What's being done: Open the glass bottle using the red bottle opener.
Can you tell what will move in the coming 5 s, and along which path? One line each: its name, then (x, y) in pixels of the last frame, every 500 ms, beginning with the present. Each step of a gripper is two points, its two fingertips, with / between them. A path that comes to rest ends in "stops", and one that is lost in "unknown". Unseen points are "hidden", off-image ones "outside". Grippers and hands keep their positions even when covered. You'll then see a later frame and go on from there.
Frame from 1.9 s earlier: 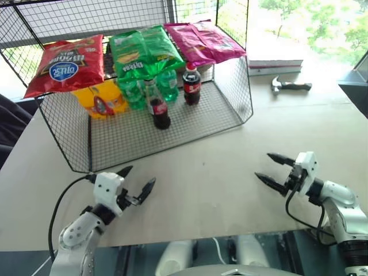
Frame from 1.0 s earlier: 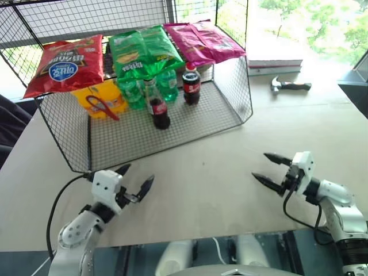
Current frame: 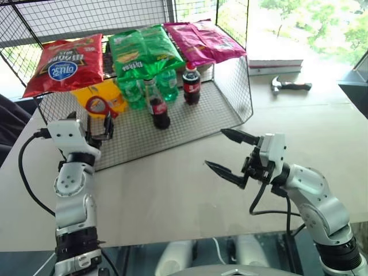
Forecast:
red bottle opener: (101, 107) (100, 108) (100, 109) (108, 106) (145, 118) (175, 135) (185, 144) (187, 146) (186, 146) (187, 147) (208, 141)
left gripper: (75, 111)/(109, 111) (89, 110)/(108, 109) (102, 108)/(106, 108) (112, 105)/(115, 104) (148, 116)/(151, 116) (180, 133)/(182, 135) (190, 143)/(192, 145) (192, 145)/(194, 147) (191, 144)/(193, 146) (191, 146)/(193, 148) (184, 142)/(191, 147)
right gripper: (220, 130)/(205, 160) (221, 132)/(205, 162) (221, 133)/(205, 164) (220, 131)/(205, 162) (216, 134)/(202, 157) (191, 156)/(181, 174) (184, 160)/(178, 170) (183, 165)/(179, 174) (181, 167)/(177, 175) (182, 170)/(179, 174) (202, 159)/(200, 161)

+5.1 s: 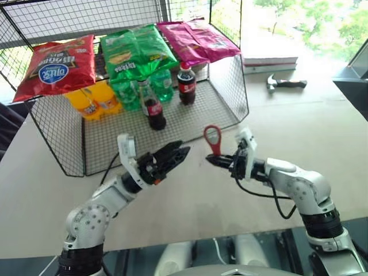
red bottle opener: (213, 140) (237, 122) (233, 118) (228, 118) (236, 112) (243, 106) (248, 103) (248, 104) (248, 105) (247, 105) (220, 104)
glass cola bottle: (154, 108) (155, 107) (155, 107) (157, 109) (170, 119) (183, 129) (190, 133) (194, 140) stops
red metal bottle cap: (143, 80) (145, 80) (145, 80) (147, 81) (163, 91) (178, 100) (187, 106) (194, 118) stops
left gripper: (183, 141)/(190, 147) (148, 116)/(172, 125) (139, 96)/(165, 105) (146, 98)/(170, 104) (162, 107)/(185, 116) (177, 116)/(200, 127) (186, 121)/(208, 133) (189, 120)/(212, 136) (186, 114)/(213, 131) (187, 116)/(210, 125) (192, 112)/(208, 119)
right gripper: (208, 156)/(205, 158) (231, 133)/(228, 135) (228, 128)/(225, 130) (225, 128)/(222, 130) (232, 122)/(229, 124) (240, 115)/(236, 117) (244, 112)/(240, 114) (244, 114)/(240, 116) (244, 114)/(240, 116) (243, 114)/(239, 116) (222, 110)/(217, 113)

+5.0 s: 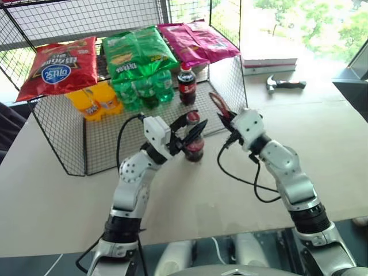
red bottle opener: (220, 104) (214, 110) (214, 112) (207, 118) (208, 117) (208, 116) (208, 116) (199, 116) (197, 116) stops
left gripper: (192, 112)/(208, 119) (186, 115)/(211, 131) (186, 117)/(207, 125) (187, 116)/(205, 123) (185, 120)/(209, 136) (185, 118)/(210, 135) (187, 121)/(207, 131) stops
right gripper: (222, 110)/(217, 113) (217, 113)/(212, 116) (218, 114)/(213, 118) (210, 116)/(206, 121) (212, 116)/(208, 120) (212, 116)/(208, 120) (212, 116)/(208, 120) (205, 112)/(203, 117) (204, 109)/(203, 116) (203, 103)/(202, 109) (202, 98)/(202, 103)

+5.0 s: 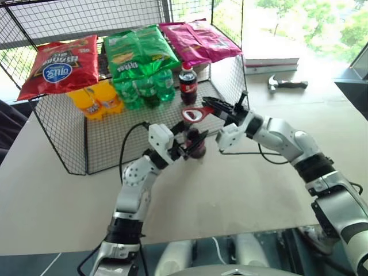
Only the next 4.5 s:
red bottle opener: (196, 114) (198, 115) (209, 106) (216, 100) (217, 90) (220, 83) (226, 81) (244, 88) (239, 142) (240, 145)
glass cola bottle: (194, 137) (201, 135) (206, 132) (208, 129) stops
red metal bottle cap: (191, 116) (194, 117) (203, 109) (209, 104) hidden (149, 143) stops
left gripper: (187, 120)/(209, 131) (191, 121)/(214, 130) (199, 115)/(220, 125) (203, 112)/(223, 122) (202, 112)/(223, 122) (202, 112)/(222, 122) (203, 109)/(223, 129) (190, 128)/(206, 152) (160, 156)/(180, 173) (144, 163)/(165, 179)
right gripper: (202, 98)/(202, 103) (203, 95)/(203, 101) (215, 87)/(214, 92) (223, 81)/(221, 86) (225, 67)/(224, 73) (229, 66)/(227, 72) (235, 68)/(231, 74) (247, 89)/(243, 93) (240, 153)/(235, 158) (262, 147)/(249, 165)

